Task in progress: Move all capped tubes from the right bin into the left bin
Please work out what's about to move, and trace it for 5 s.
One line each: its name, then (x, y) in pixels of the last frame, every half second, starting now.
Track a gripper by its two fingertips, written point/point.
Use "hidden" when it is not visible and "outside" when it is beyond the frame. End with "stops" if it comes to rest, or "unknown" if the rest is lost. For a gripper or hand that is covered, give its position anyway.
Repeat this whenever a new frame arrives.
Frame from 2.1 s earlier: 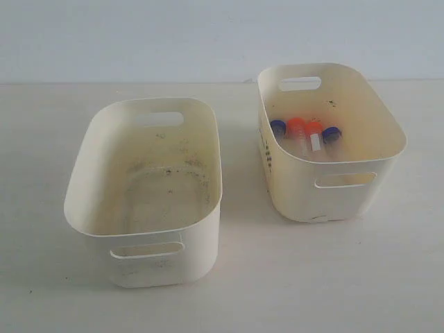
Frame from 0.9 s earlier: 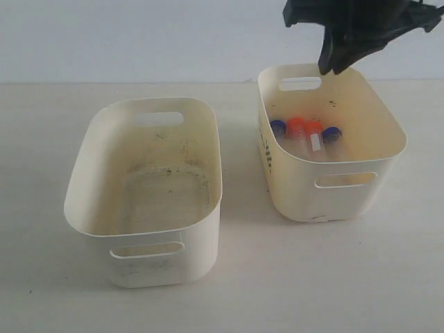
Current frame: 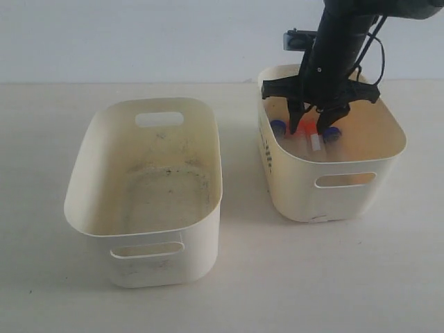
orange-capped clear tube: (299, 139) (299, 139) (299, 139) (300, 141) (312, 104) (235, 97) (150, 191) (138, 245) stops
robot's right gripper: (289, 129)/(317, 129) (290, 127)/(313, 128) (286, 141)/(308, 142) (288, 152)/(309, 152) (296, 117)/(316, 118) (217, 71)/(242, 74) (156, 160)/(196, 152) (295, 65)/(296, 64) (324, 105)/(328, 104) (306, 134)/(337, 126) (301, 151)/(330, 142)

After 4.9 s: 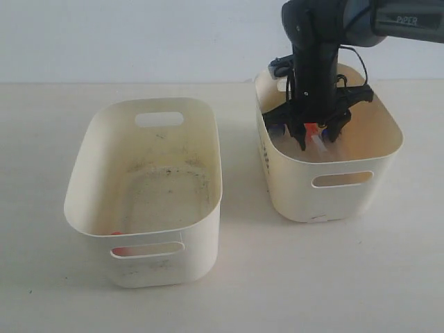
orange-capped tube with white label: (318, 143) (317, 146) (326, 118) (294, 102) (199, 102) (162, 143) (140, 192) (131, 212) stops
robot's right gripper: (301, 146)/(330, 138) (303, 168)/(330, 159) (314, 165)/(332, 158) (311, 80)/(333, 76) (176, 98)/(202, 96) (142, 151)/(192, 141) (291, 65)/(291, 66) (298, 110)/(298, 110) (285, 122)/(304, 125) (294, 126)/(314, 128) (305, 127)/(326, 126)

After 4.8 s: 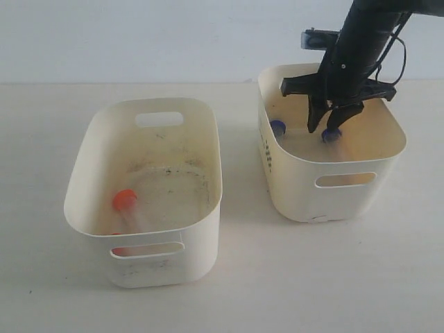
robot's right gripper: (307, 126)/(327, 127) (317, 129)/(337, 124) (314, 129)/(335, 122) (316, 129)/(337, 122) (320, 141)/(340, 134) (319, 149)/(346, 139) (314, 152)/(350, 138) (320, 162)/(352, 148) (321, 169)/(352, 155) (320, 172)/(351, 158) (307, 167)/(338, 155)

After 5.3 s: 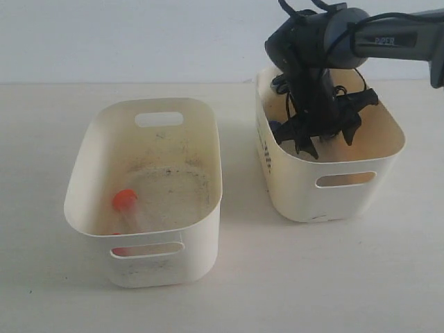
blue-capped clear tube: (331, 146) (331, 146) (332, 147) (336, 147) (344, 146) (344, 136) (345, 123) (338, 98) (275, 58) (192, 90) (158, 147)
blue-capped clear tube: (277, 139) (277, 139) (277, 139) (279, 138) (288, 137) stops
cream bin with checkered print: (330, 142) (330, 142) (331, 142) (332, 142) (339, 140) stops
robot's right gripper: (315, 154)/(347, 141) (320, 165)/(351, 152) (322, 164)/(354, 150) (332, 162)/(352, 153) (340, 160)/(357, 152) (340, 160)/(358, 152) (336, 136)/(355, 130) (323, 98)/(345, 94) (285, 56)/(311, 57) (152, 74)/(181, 79) (128, 169)/(163, 171)

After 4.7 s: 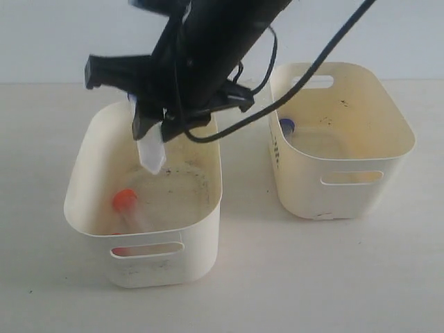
blue-capped clear tube: (147, 135) (167, 158) (188, 182) (196, 191) stops
blue-capped clear tube: (289, 137) (289, 137) (289, 137) (289, 137) (289, 137) (289, 137) (286, 137) (281, 138) (279, 138) stops
cream bin with checkered print: (339, 140) (339, 140) (339, 140) (339, 140) (339, 140) (339, 140) (336, 140) (331, 140) stops
robot's right gripper: (130, 131)/(159, 134) (113, 165)/(151, 168) (222, 71)/(222, 71) (297, 86)/(297, 86) (297, 127)/(298, 127) (299, 125)/(300, 125) (288, 135)/(309, 144) (270, 143)/(299, 153) (273, 144)/(302, 154) (281, 147)/(284, 148) (289, 147)/(289, 147)

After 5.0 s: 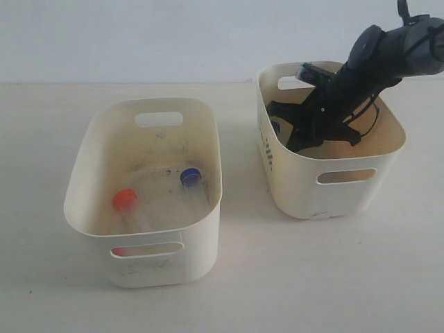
blue-capped clear tube: (277, 139) (277, 139) hidden hidden (275, 139) (271, 140) (267, 141) hidden hidden hidden hidden
cream bin with checkered print: (330, 139) (330, 139) (330, 139) (329, 139) (327, 139) (322, 139) (317, 138) (318, 139) (324, 138) stops
robot's right gripper: (289, 147)/(289, 147) (273, 135)/(296, 143) (269, 132)/(297, 142) (268, 132)/(297, 142) (267, 145)/(295, 155) (262, 148)/(291, 156) (265, 151)/(279, 156) (277, 145)/(278, 145) (289, 121)/(289, 121) (278, 125)/(278, 125) (282, 134)/(282, 134)

